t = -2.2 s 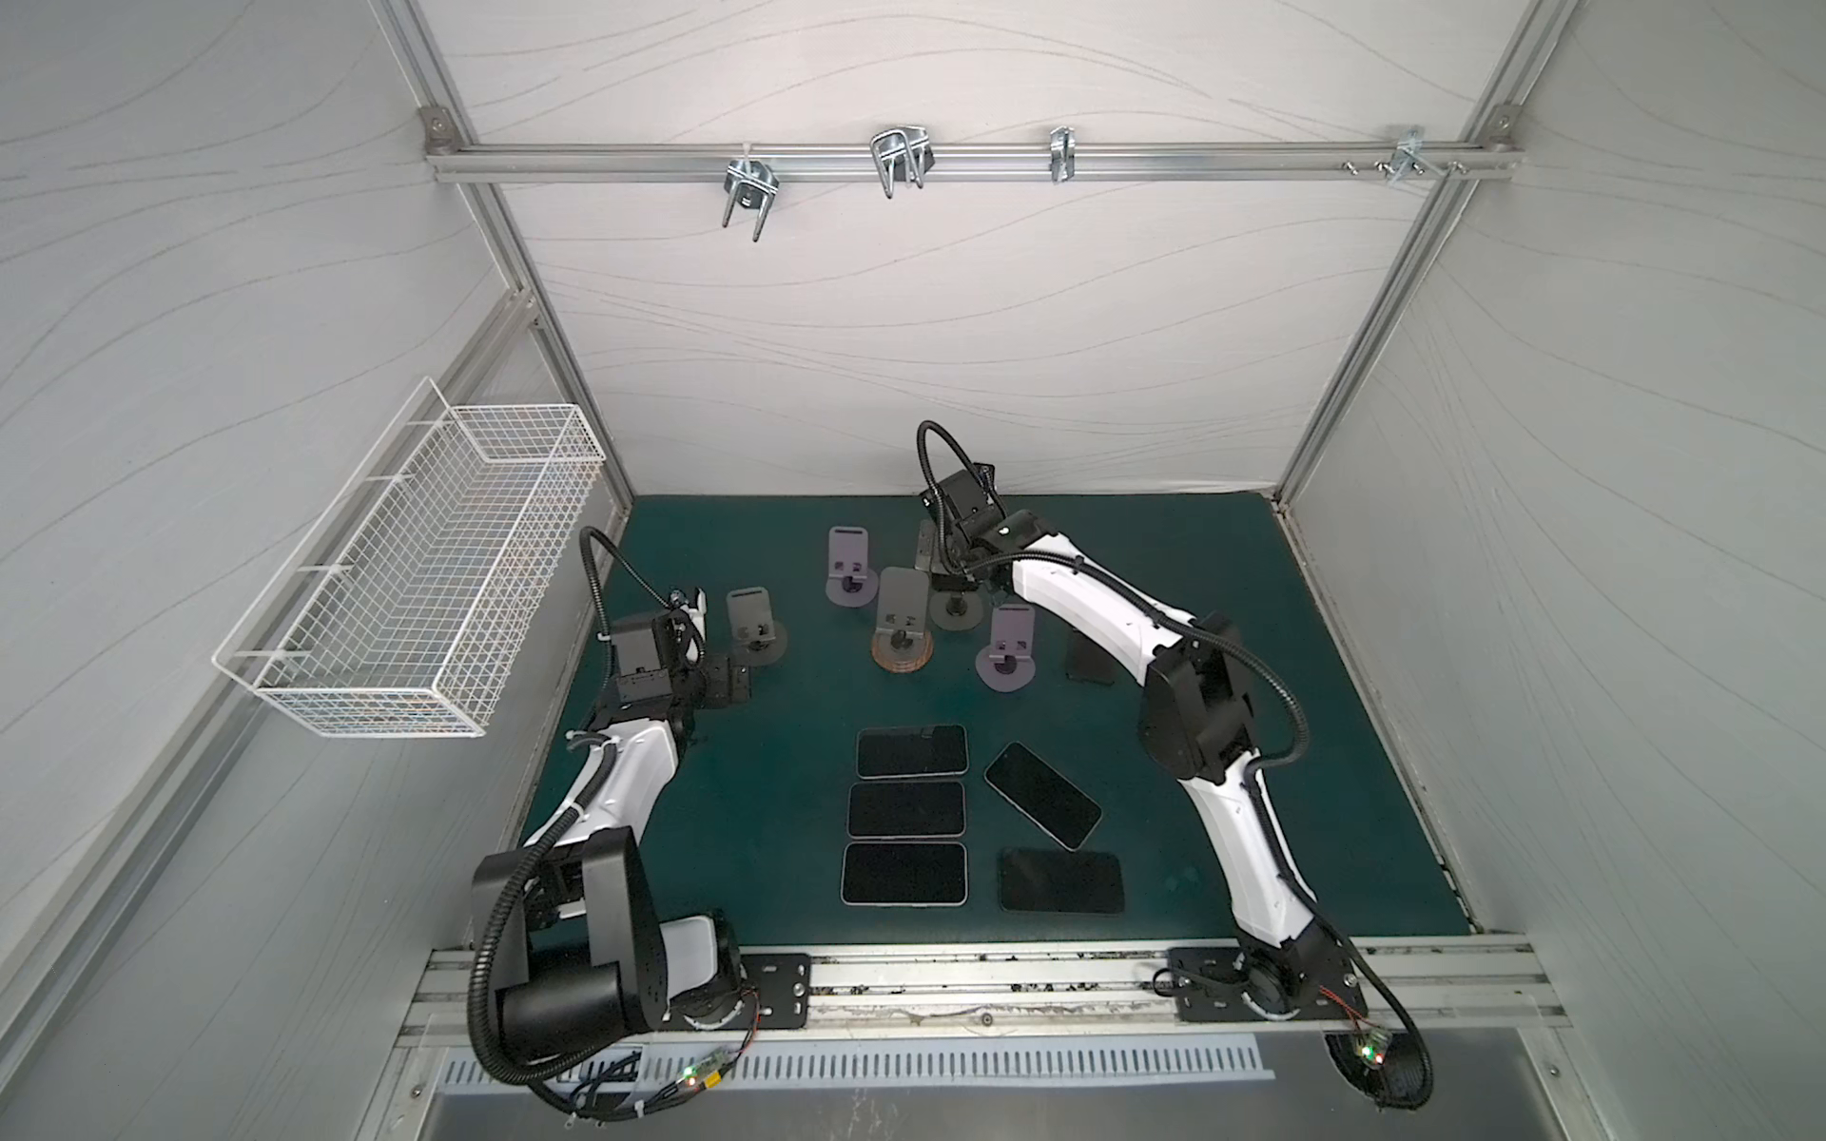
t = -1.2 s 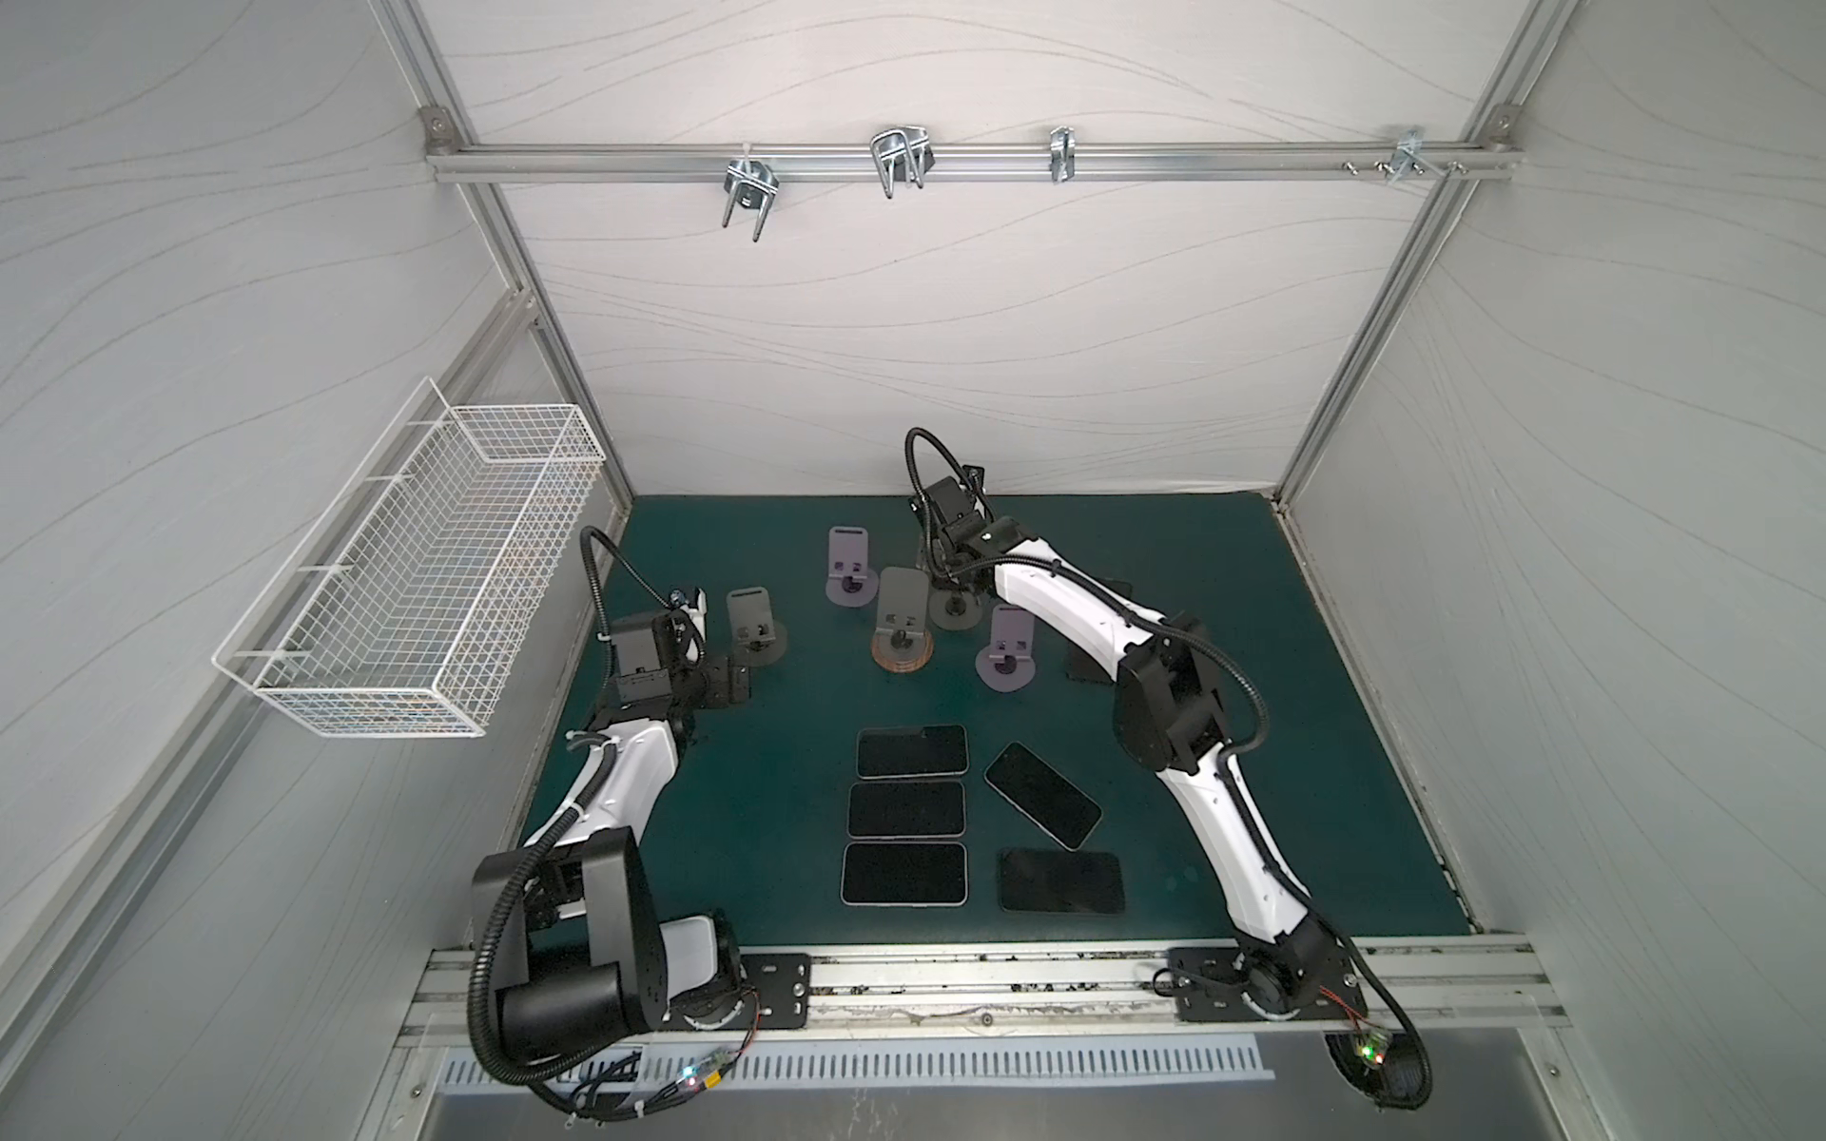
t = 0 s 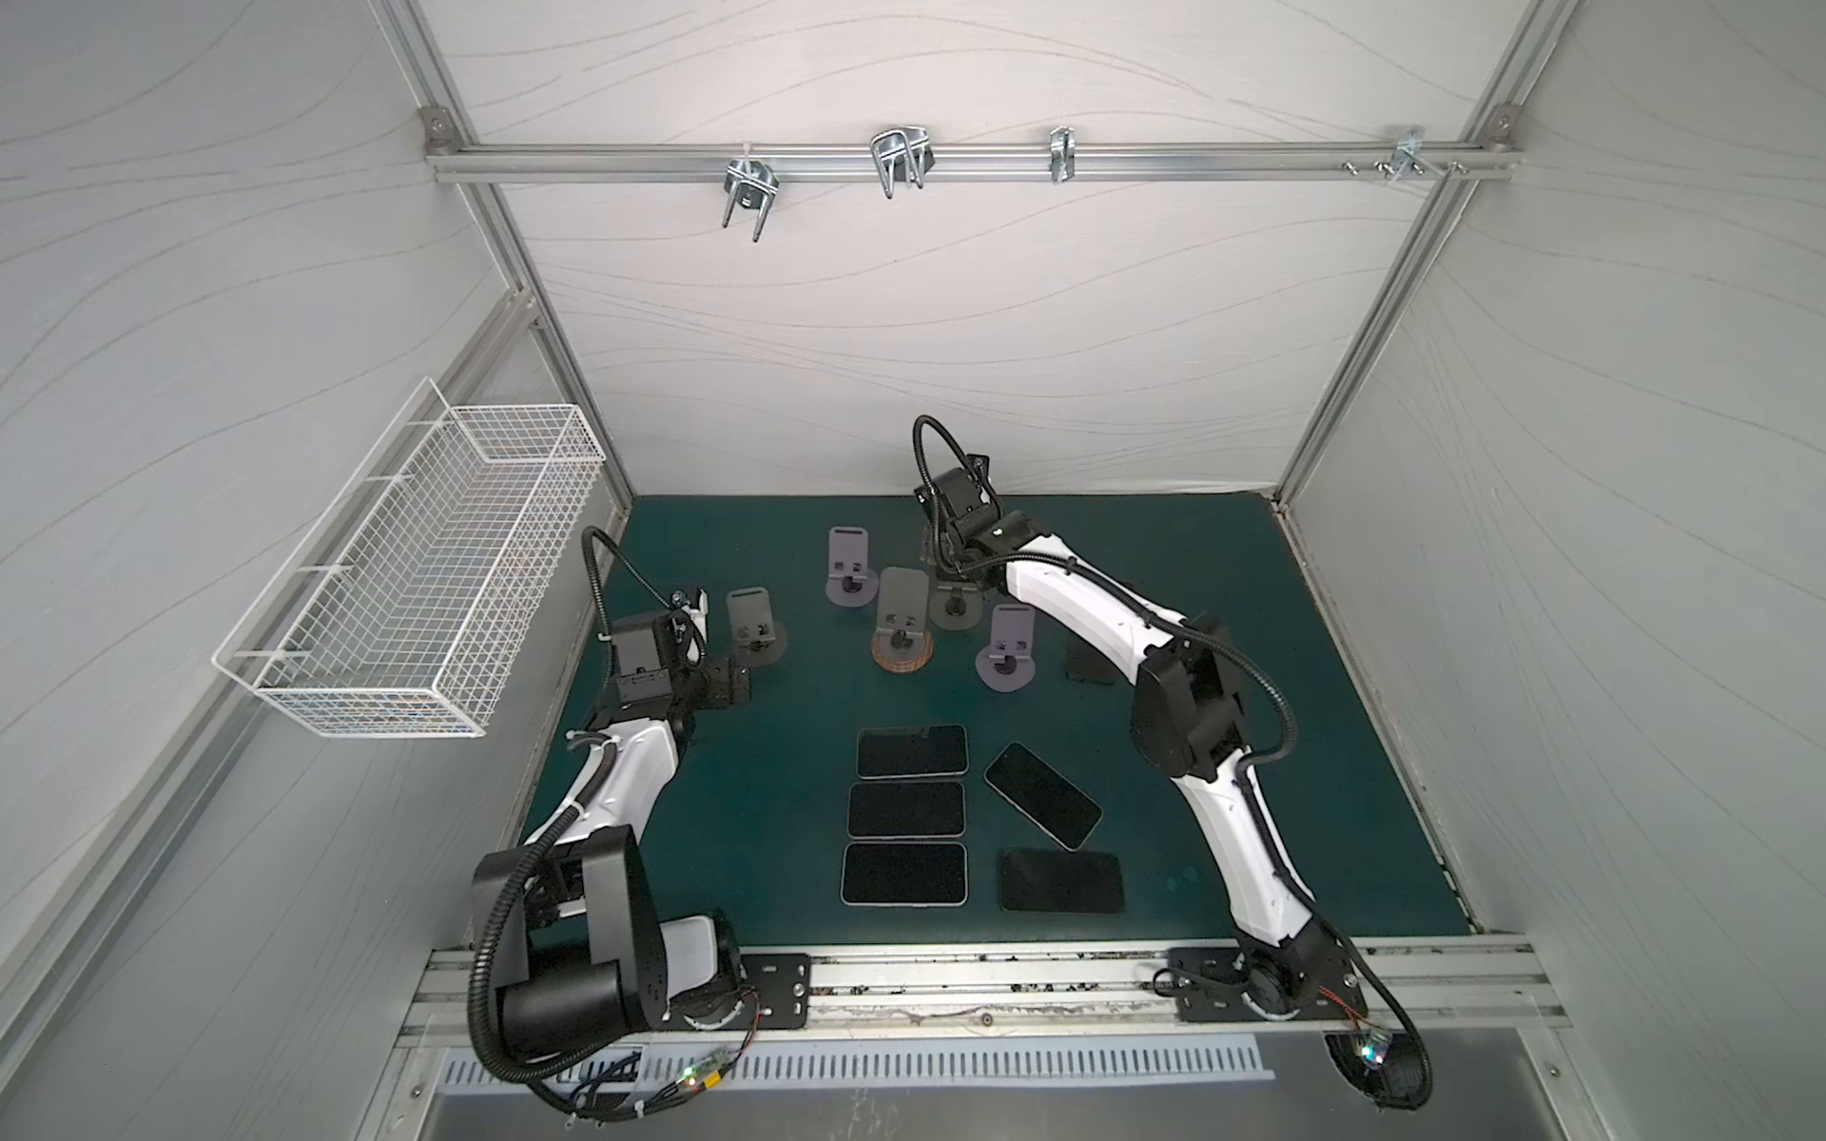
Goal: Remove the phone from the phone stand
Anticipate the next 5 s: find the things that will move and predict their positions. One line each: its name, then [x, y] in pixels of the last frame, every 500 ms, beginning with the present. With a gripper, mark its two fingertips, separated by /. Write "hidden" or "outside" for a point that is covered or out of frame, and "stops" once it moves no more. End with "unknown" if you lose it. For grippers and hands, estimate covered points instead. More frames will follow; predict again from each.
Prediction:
black phone: [962, 551] [999, 565] [1053, 603] [1076, 672] [1078, 730] [1086, 750] [1090, 759] [1078, 750] stops
right gripper: [936, 556]/[987, 556] [975, 572]/[1025, 567] [1032, 611]/[1078, 599] [1054, 683]/[1101, 664] [1057, 744]/[1103, 718] [1063, 764]/[1108, 735] [1067, 773]/[1110, 742] [1059, 764]/[1101, 733] stops

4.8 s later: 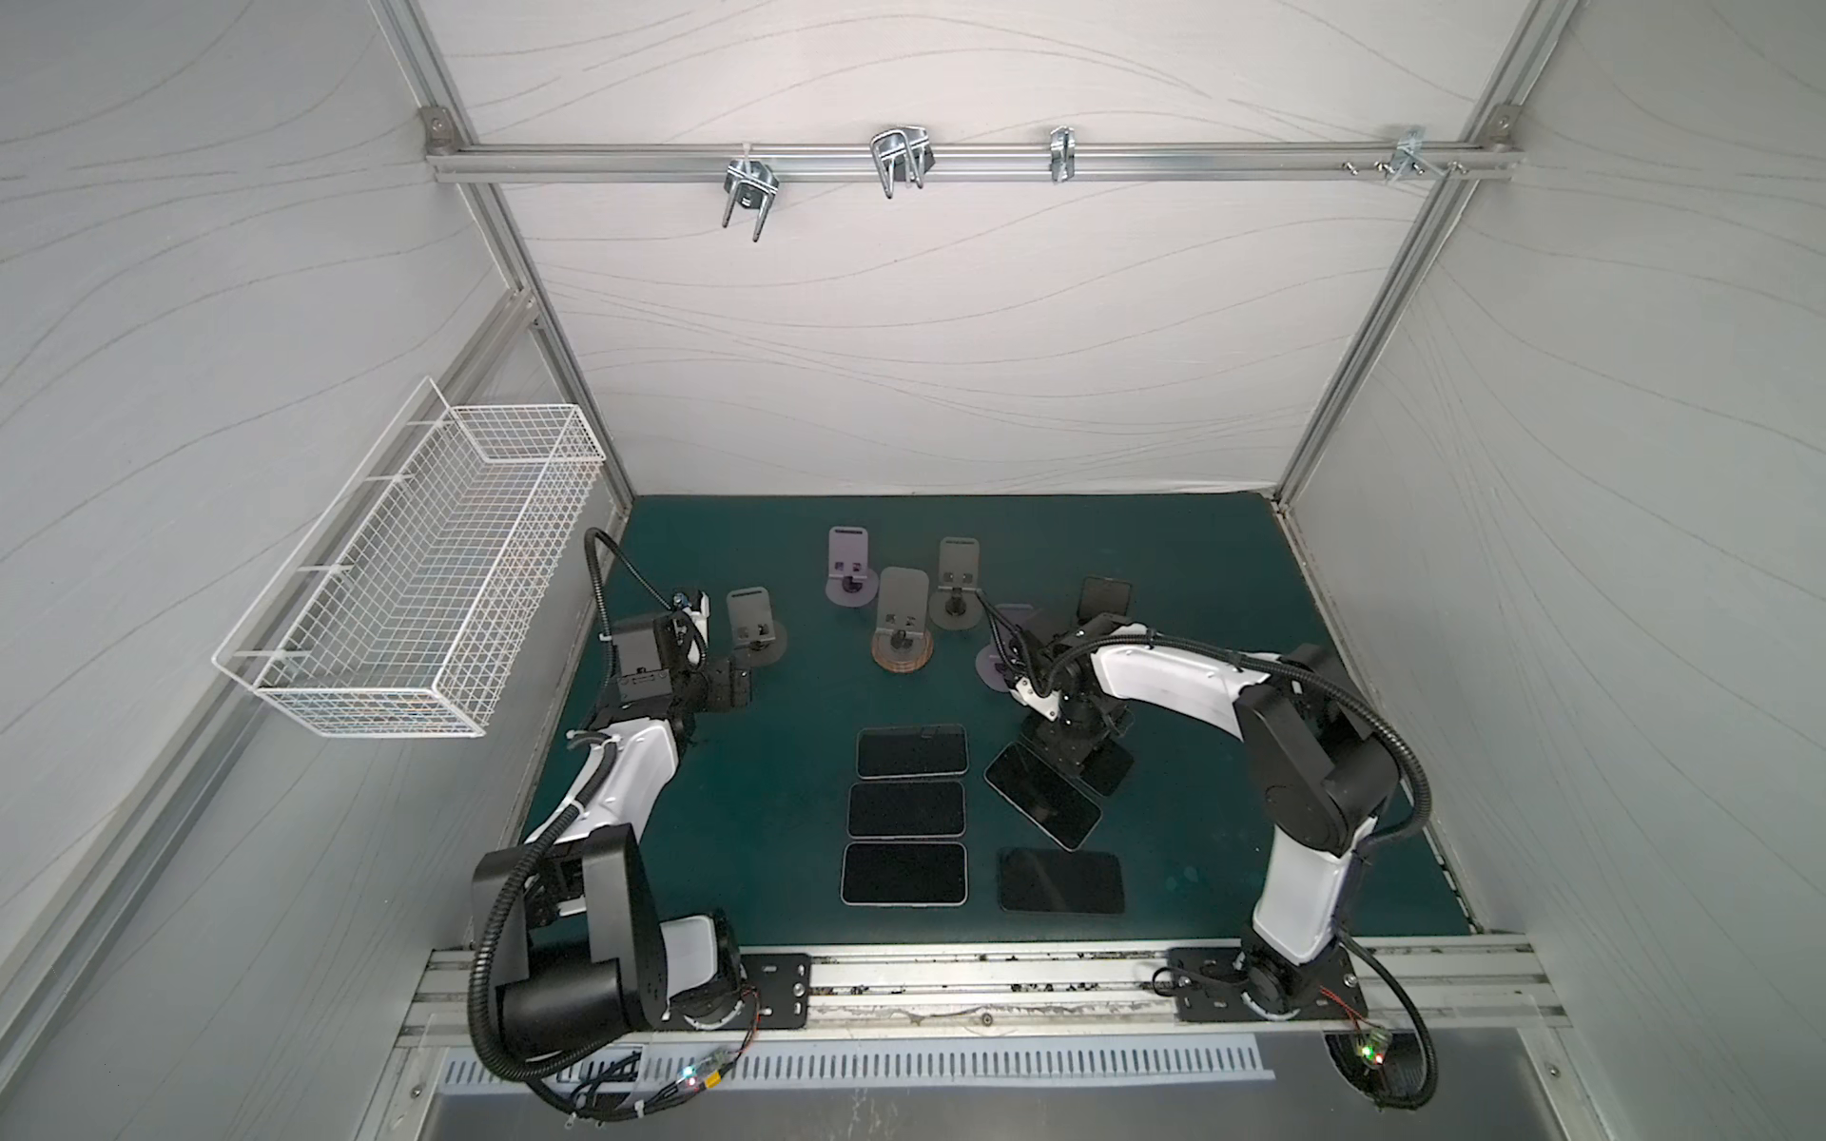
left gripper: [748, 673]/[748, 696] [748, 673]/[748, 696] [748, 673]/[748, 696] [748, 673]/[748, 696] [748, 673]/[748, 696] [748, 673]/[748, 696] [748, 673]/[748, 696] [749, 670]/[749, 693] [760, 675]/[760, 697] [784, 688]/[784, 711] [789, 680]/[789, 704]
right gripper: [1056, 762]/[1099, 730] [1056, 762]/[1099, 730] [1054, 763]/[1102, 728] [1050, 763]/[1106, 724] [1047, 762]/[1107, 722] [1039, 746]/[1102, 706] [1076, 697]/[1115, 673] [1130, 700]/[1147, 672] [1163, 704]/[1166, 674] [1154, 694]/[1157, 668] [1151, 687]/[1154, 661]

